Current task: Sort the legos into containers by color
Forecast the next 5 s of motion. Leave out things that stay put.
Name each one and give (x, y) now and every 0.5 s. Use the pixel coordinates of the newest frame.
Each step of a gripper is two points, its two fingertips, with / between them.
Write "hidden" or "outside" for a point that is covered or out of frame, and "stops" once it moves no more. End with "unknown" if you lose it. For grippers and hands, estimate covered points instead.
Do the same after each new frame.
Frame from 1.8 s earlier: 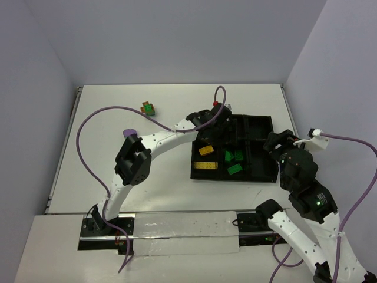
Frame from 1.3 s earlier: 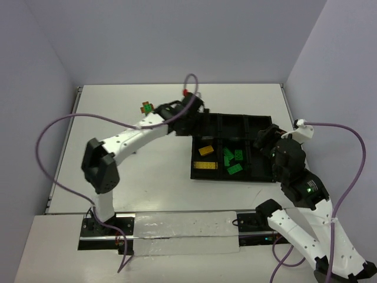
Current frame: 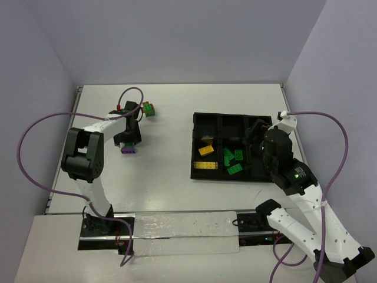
purple sloped brick: (128, 150) (129, 144) (129, 133) (149, 132) (155, 131) (155, 130) (155, 130) (164, 134) (178, 136) (202, 122) (208, 119)
purple rounded brick: hidden hidden (125, 113) (142, 110) (147, 109) (148, 109) (148, 109) (148, 109) (148, 109) (155, 112) (163, 116)
small green brick: hidden hidden hidden (148, 117) (151, 116) (151, 115) (151, 115) (150, 115) (150, 116) (155, 119) (162, 122)
green square brick: (129, 146) hidden hidden (151, 126) (154, 124) (154, 124) (154, 124) (153, 124) (153, 125) (156, 129) (161, 132)
green square brick: (129, 143) hidden hidden (150, 121) (152, 120) (152, 120) (152, 120) (151, 120) (151, 121) (155, 125) (161, 128)
robot's left gripper: (120, 146)/(134, 144) (126, 144)/(132, 143) (123, 128)/(129, 125) (146, 126)/(151, 123) (150, 124)/(155, 120) (150, 124)/(155, 119) (151, 124)/(156, 119) (153, 127)/(158, 123) (148, 124)/(153, 120) (154, 128)/(160, 125) (158, 130)/(164, 128)
robot's right gripper: (247, 130)/(264, 136) (247, 130)/(263, 136) (228, 132)/(244, 133) (186, 136)/(201, 132) (164, 130)/(178, 127) (155, 129)/(166, 126) (153, 127)/(158, 126) (158, 132)/(163, 131) (175, 133)/(181, 132) (203, 117)/(210, 118) (205, 115)/(213, 116)

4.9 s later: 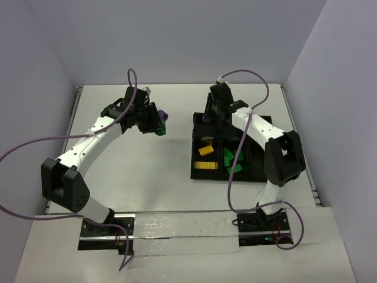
purple rounded brick: (162, 116) (167, 118) (175, 130) (175, 128) (172, 127) (172, 127) (171, 126) (172, 125) (177, 121) (185, 119) (192, 121)
small green brick: (161, 122) (166, 125) (174, 136) (173, 135) (170, 134) (170, 134) (170, 133) (171, 131) (177, 127) (184, 125) (191, 128)
green square brick: (160, 131) (164, 134) (171, 145) (170, 144) (168, 142) (168, 142) (167, 141) (166, 145) (162, 150) (153, 147) (144, 153)
green square brick: (161, 127) (164, 130) (172, 141) (171, 140) (169, 138) (169, 138) (168, 137) (167, 141) (163, 147) (153, 145) (144, 152)
robot's left gripper: (158, 130)/(164, 128) (162, 131)/(168, 130) (171, 143)/(176, 142) (170, 142)/(175, 141) (167, 140)/(172, 140) (167, 140)/(172, 140) (166, 139)/(172, 138) (166, 140)/(171, 140) (164, 151)/(170, 151) (150, 146)/(156, 145) (136, 152)/(154, 148)
robot's right gripper: (206, 114)/(213, 115) (204, 114)/(217, 116) (203, 116)/(216, 118) (188, 125)/(201, 127) (176, 122)/(191, 126) (168, 125)/(179, 128) (166, 124)/(177, 127) (166, 125)/(172, 126) (178, 113)/(184, 116) (183, 117)/(189, 119) (190, 119)/(196, 121)

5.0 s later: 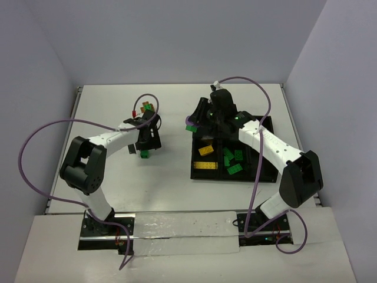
purple rounded brick: (192, 121) (191, 121) (182, 120) (180, 122) (178, 124) (176, 123) (178, 123) (193, 113) (206, 115) (203, 125) (205, 125)
small green brick: (191, 128) (190, 128) (182, 127) hidden hidden hidden hidden (168, 136) hidden hidden hidden
robot's left gripper: (137, 152)/(154, 148) (144, 135)/(161, 133) (163, 138)/(177, 139) (169, 137)/(181, 139) (169, 132)/(181, 133) (171, 131)/(176, 132) (171, 133)/(176, 133) (165, 137)/(171, 137) (159, 142)/(164, 141) (157, 139)/(162, 138) (148, 146)/(154, 144)
robot's right gripper: (190, 119)/(196, 121) (188, 119)/(195, 121) (179, 118)/(185, 120) (172, 121)/(178, 123) (170, 122)/(176, 124) (168, 121)/(174, 124) (172, 120)/(177, 123) (190, 110)/(196, 113) (203, 113)/(210, 114) (202, 116)/(214, 118) (196, 120)/(209, 121)

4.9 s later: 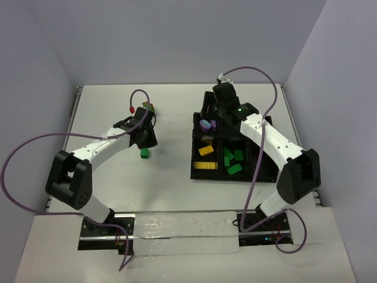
robot's left gripper: (149, 146)/(155, 144) (147, 154)/(160, 150) (138, 134)/(156, 128) (109, 146)/(126, 136) (108, 147)/(125, 137) (107, 147)/(124, 137) (109, 147)/(126, 137) (113, 149)/(131, 140) (119, 151)/(137, 143) (126, 155)/(144, 149) (125, 155)/(144, 151)
robot's right gripper: (201, 113)/(214, 115) (195, 128)/(208, 128) (183, 133)/(196, 132) (150, 145)/(165, 141) (148, 145)/(163, 142) (154, 145)/(161, 144) (190, 118)/(197, 118) (228, 121)/(235, 124) (229, 125)/(236, 128) stops

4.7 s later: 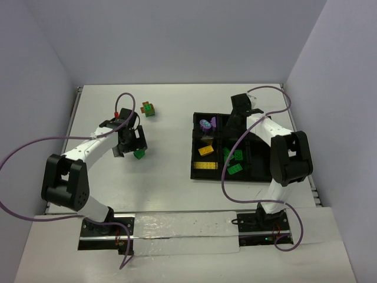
green square brick: (139, 154) (139, 154) (139, 154) (139, 154) (144, 154) (146, 153) (149, 152) hidden (164, 133) stops
robot's left gripper: (125, 155)/(143, 150) (125, 154)/(144, 149) (126, 155)/(144, 151) (128, 157)/(147, 154) (141, 156)/(159, 156) (143, 155)/(156, 154) (145, 154)/(151, 154) (155, 141)/(162, 140) (160, 138)/(166, 138) stops
robot's right gripper: (231, 126)/(238, 129) (233, 124)/(240, 127) (238, 143)/(246, 146) (232, 150)/(244, 155) (231, 146)/(244, 151) (231, 146)/(244, 151) (231, 145)/(244, 150) (189, 126)/(202, 126) (168, 127)/(179, 130) (161, 125)/(170, 129) (159, 132)/(164, 134)

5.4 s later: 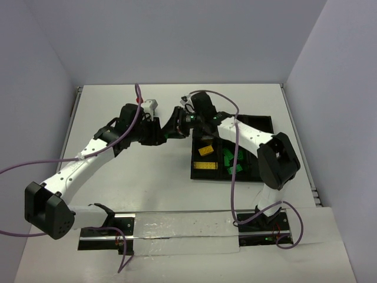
green square brick: (164, 136) (185, 118) (220, 133) (238, 154) (235, 159) stops
robot's left gripper: (159, 139)/(165, 140) (157, 141)/(163, 142) (161, 135)/(167, 135) (186, 136)/(193, 137) (208, 145)/(215, 146) (227, 149)/(233, 151) (222, 146)/(240, 151) (193, 123)/(213, 125) (145, 111)/(165, 106) (133, 112)/(151, 107) (137, 112)/(153, 107)
robot's right gripper: (160, 132)/(165, 136) (174, 118)/(178, 122) (235, 132)/(242, 135) (235, 148)/(244, 151) (238, 138)/(256, 145) (262, 123)/(280, 134) (261, 123)/(279, 134) (253, 124)/(271, 134) (246, 123)/(264, 133) (241, 123)/(258, 132) (239, 124)/(256, 132)

